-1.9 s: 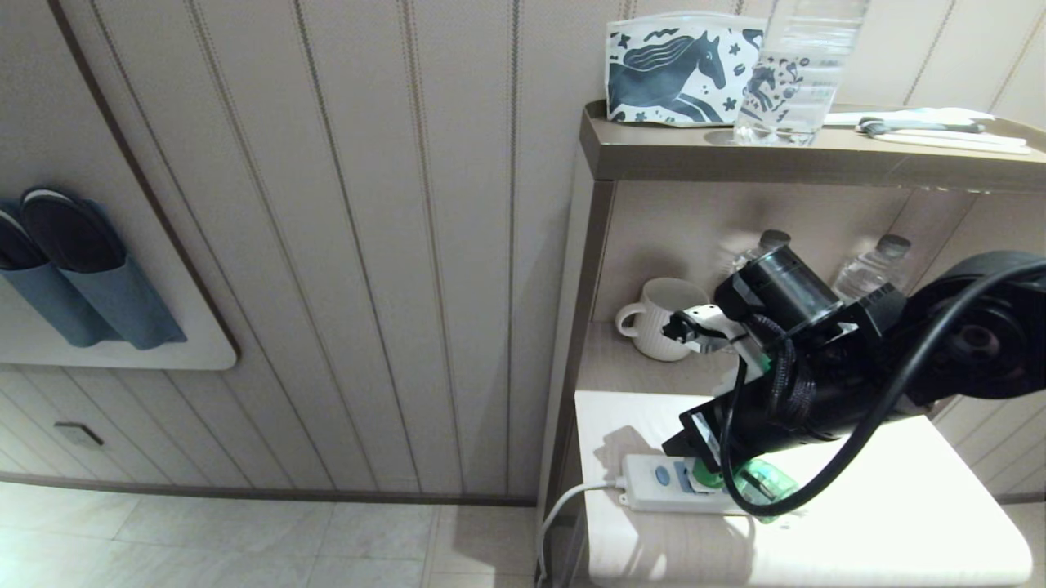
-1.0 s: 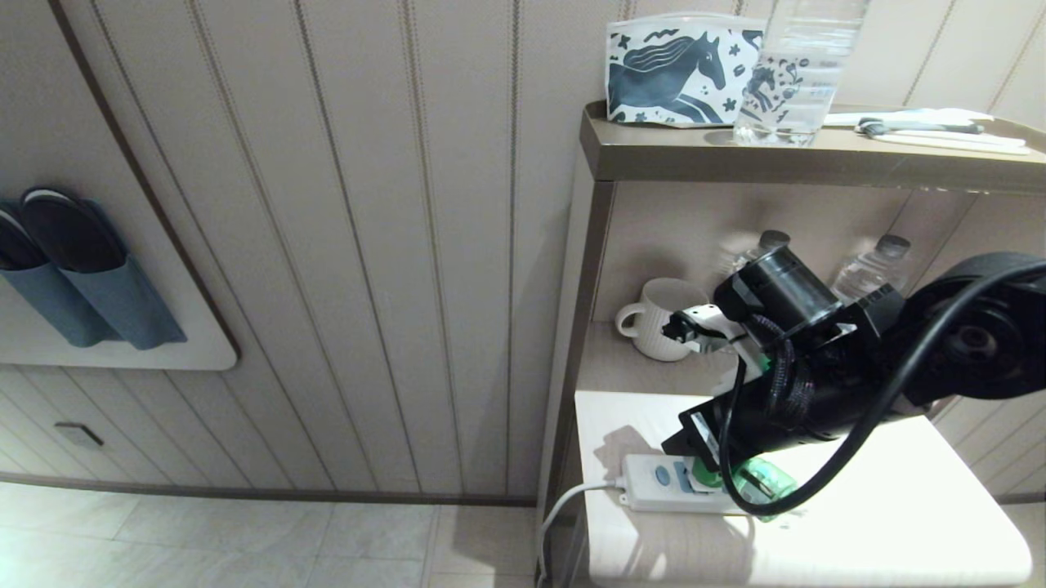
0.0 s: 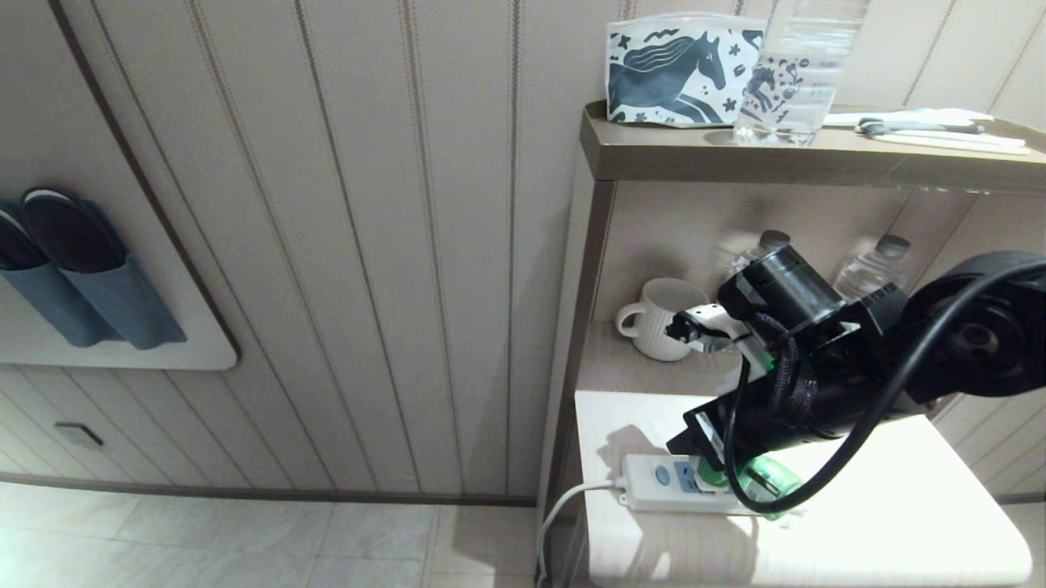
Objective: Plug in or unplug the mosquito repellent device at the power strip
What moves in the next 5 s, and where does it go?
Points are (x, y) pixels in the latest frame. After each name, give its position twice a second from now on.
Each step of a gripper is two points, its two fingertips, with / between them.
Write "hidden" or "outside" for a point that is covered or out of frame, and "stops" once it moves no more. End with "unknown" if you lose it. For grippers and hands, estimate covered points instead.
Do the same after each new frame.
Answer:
robot's right gripper: (678, 453)/(715, 433) (675, 453)/(713, 434) (674, 453)/(712, 433) (672, 451)/(710, 431) (675, 447)/(713, 428) (673, 444)/(711, 424) (668, 445)/(705, 426) (665, 451)/(703, 432) (665, 461)/(703, 440) (676, 472)/(714, 451) (683, 486)/(721, 463)

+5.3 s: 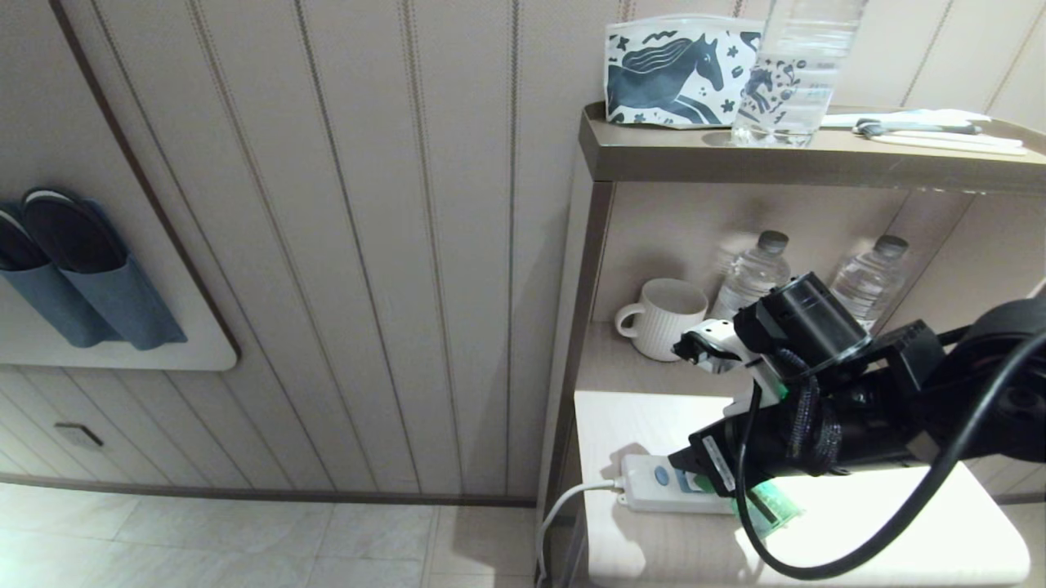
robot's right gripper: (682, 484)/(720, 462) (676, 482)/(714, 461) (683, 496)/(721, 474) (686, 495)/(724, 473) (683, 501)/(721, 480) (679, 502)/(716, 481) (669, 486)/(720, 460) (661, 467)/(726, 435) (674, 453)/(748, 417) (681, 467)/(758, 424) (667, 476)/(741, 431)

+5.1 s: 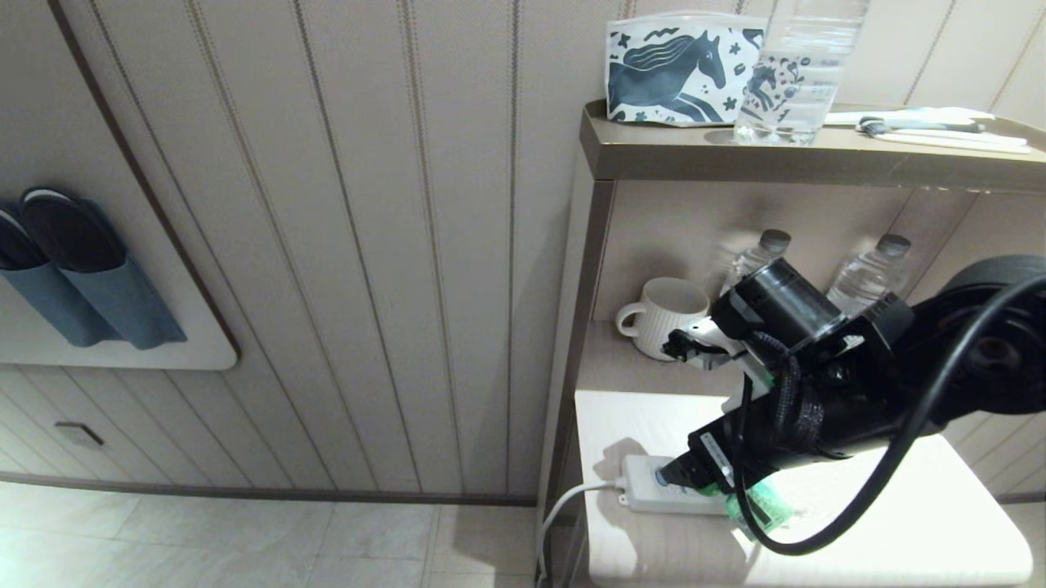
green and white mosquito repellent device: (735, 488) (736, 488) (737, 488) (737, 488) (737, 488) (726, 480) (717, 477) (712, 476) stops
white power strip: (695, 483) (696, 483) (697, 483) (698, 483) (698, 483) (687, 477) (681, 473) (677, 472) stops
robot's left gripper: outside outside outside outside outside (249, 427)/(250, 427) (427, 442)/(428, 443) (538, 478)/(539, 478) (618, 479)/(620, 480) (641, 489)/(643, 490) (646, 487)/(648, 488)
robot's right gripper: (668, 479)/(742, 433) (671, 485)/(745, 439) (691, 477)/(729, 453) (694, 482)/(732, 458) (690, 477)/(727, 453) (679, 468)/(715, 443) (664, 467)/(700, 442) stops

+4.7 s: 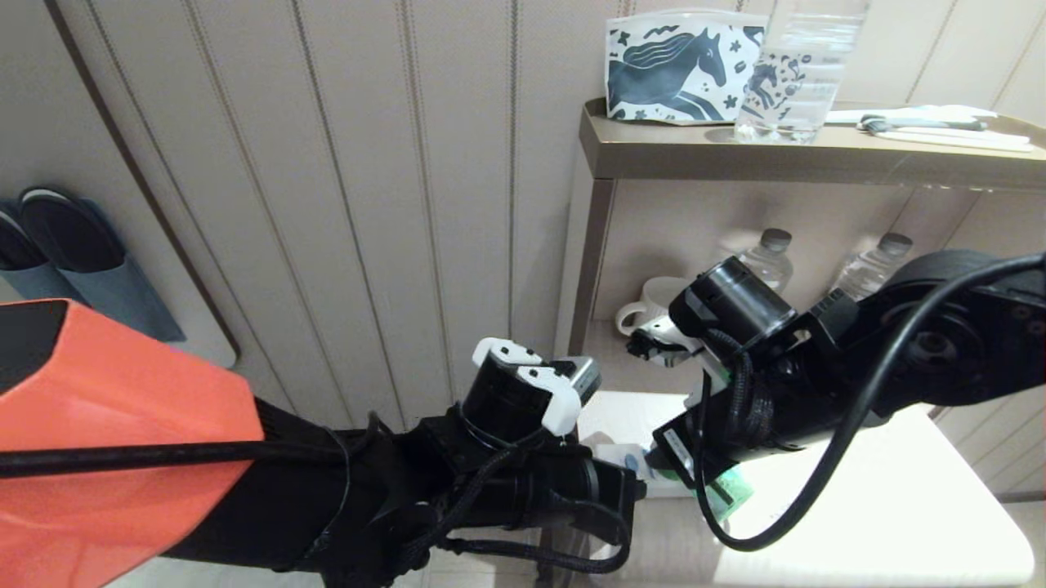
green and white mosquito repellent device: (703, 474) (709, 477) (709, 477) (711, 476) (713, 474) (715, 472) (717, 471) (726, 449) (807, 469) (877, 513) (899, 508)
robot's left gripper: (643, 492)/(645, 492) (638, 478)/(640, 478) (624, 470)/(626, 470) (627, 487)/(629, 487) (630, 501)/(632, 502) (634, 476)/(636, 477) (630, 445)/(632, 446) (610, 437)/(612, 437) (503, 416)/(505, 417) (199, 421)/(201, 421) outside
robot's right gripper: (655, 462)/(691, 437) (661, 464)/(697, 439) (660, 467)/(696, 442) (656, 459)/(692, 434) (667, 455)/(704, 429) (669, 462)/(706, 437) (665, 460)/(701, 434) (674, 433)/(712, 408) (738, 448)/(779, 421) (816, 504)/(860, 475) (833, 483)/(882, 464)

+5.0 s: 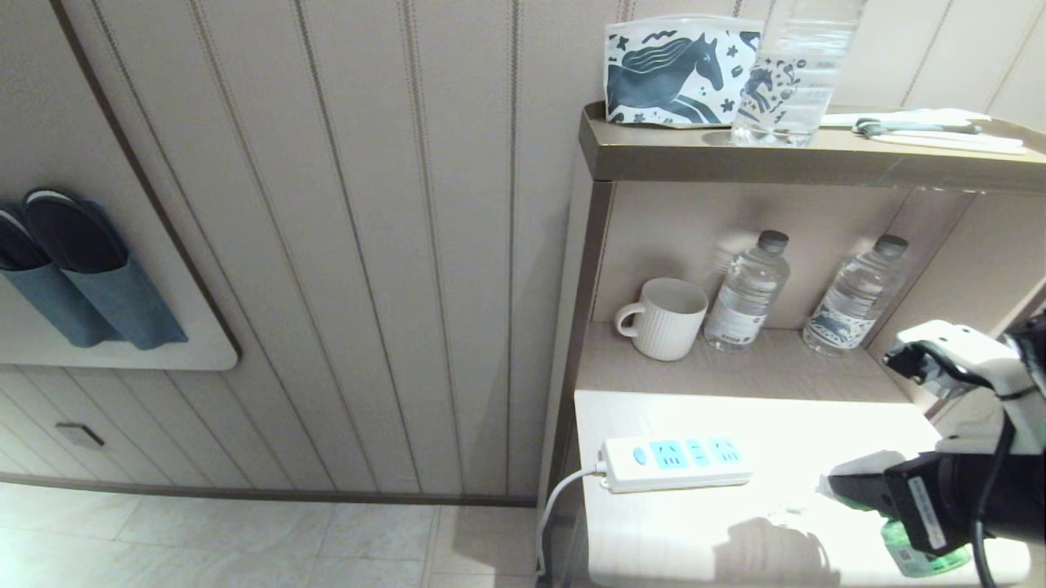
green and white mosquito repellent device: (899, 508) (923, 522) (891, 493) (870, 471) (868, 448) (869, 411) (861, 407) (838, 421) (828, 423) (822, 421) (793, 416)
robot's right gripper: (833, 483)/(882, 464) (861, 492)/(913, 479) (838, 460)/(891, 453) (828, 439)/(881, 437) (831, 417)/(885, 420) (838, 380)/(890, 389) (832, 367)/(884, 374) (804, 395)/(853, 400) (797, 400)/(845, 405) (784, 403)/(855, 410) (788, 389)/(875, 396)

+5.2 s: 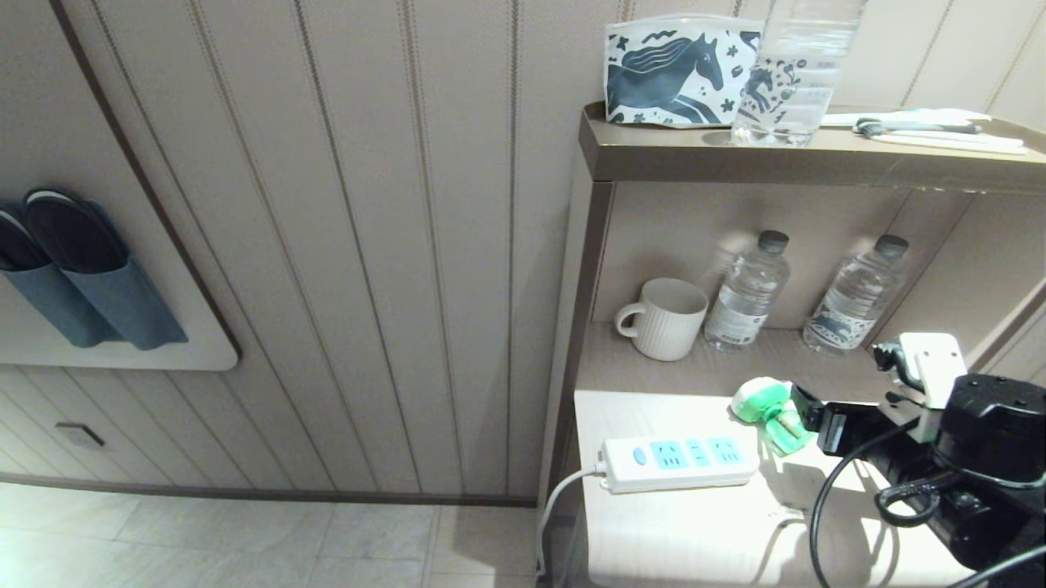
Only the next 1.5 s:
robot's right gripper: (792, 389)/(885, 396) (885, 404)/(926, 405) (994, 568)/(998, 568) outside

